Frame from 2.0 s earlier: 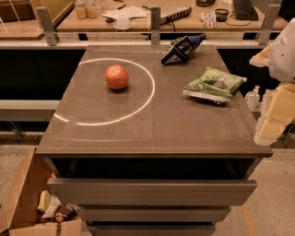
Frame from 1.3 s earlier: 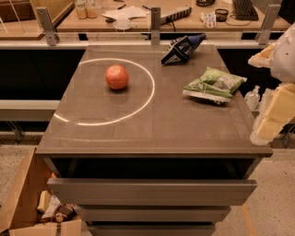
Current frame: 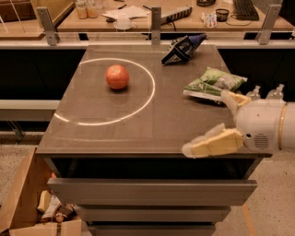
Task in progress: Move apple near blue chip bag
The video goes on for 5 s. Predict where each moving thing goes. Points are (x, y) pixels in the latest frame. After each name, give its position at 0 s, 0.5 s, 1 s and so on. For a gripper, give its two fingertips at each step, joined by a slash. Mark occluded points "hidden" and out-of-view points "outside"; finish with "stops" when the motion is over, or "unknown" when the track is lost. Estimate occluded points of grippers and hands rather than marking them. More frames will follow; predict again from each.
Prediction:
robot gripper: (185, 150)/(224, 94) (173, 144)/(216, 91) (160, 137)/(208, 88) (147, 129)/(197, 84) (134, 117)/(183, 78) (125, 104)/(170, 69) (115, 93)/(159, 61) (103, 87)/(143, 62) (98, 86)/(131, 65) (100, 82)/(123, 68) (106, 76)/(128, 63)

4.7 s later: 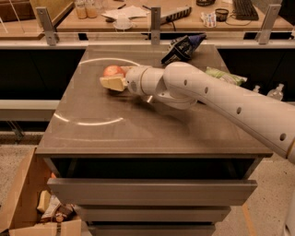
red apple: (114, 77) (123, 69) (128, 60) (145, 61) (161, 61) (172, 61) (174, 59) (177, 59) (177, 60) (177, 62) (180, 65)
robot gripper: (101, 81)/(121, 69) (109, 73)/(131, 60) (114, 64)/(139, 52) (130, 63)/(156, 53) (146, 63)/(174, 54) (158, 62)/(186, 53) (160, 60)/(187, 52) (162, 59)/(189, 52) (162, 60)/(190, 53) (159, 63)/(193, 54) (149, 67)/(201, 53)

